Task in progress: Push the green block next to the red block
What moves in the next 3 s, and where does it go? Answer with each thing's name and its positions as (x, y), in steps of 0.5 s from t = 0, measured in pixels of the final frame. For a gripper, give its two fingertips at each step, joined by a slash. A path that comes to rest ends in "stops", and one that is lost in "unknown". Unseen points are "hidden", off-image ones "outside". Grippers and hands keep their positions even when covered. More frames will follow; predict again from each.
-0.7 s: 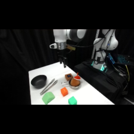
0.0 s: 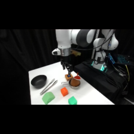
green cube block: (73, 101) (73, 101) (73, 101) hidden hidden hidden (68, 97)
black robot gripper: (64, 69)/(69, 75) (68, 81)/(75, 88) (71, 92)/(80, 102) outside outside outside (68, 102)/(70, 104)

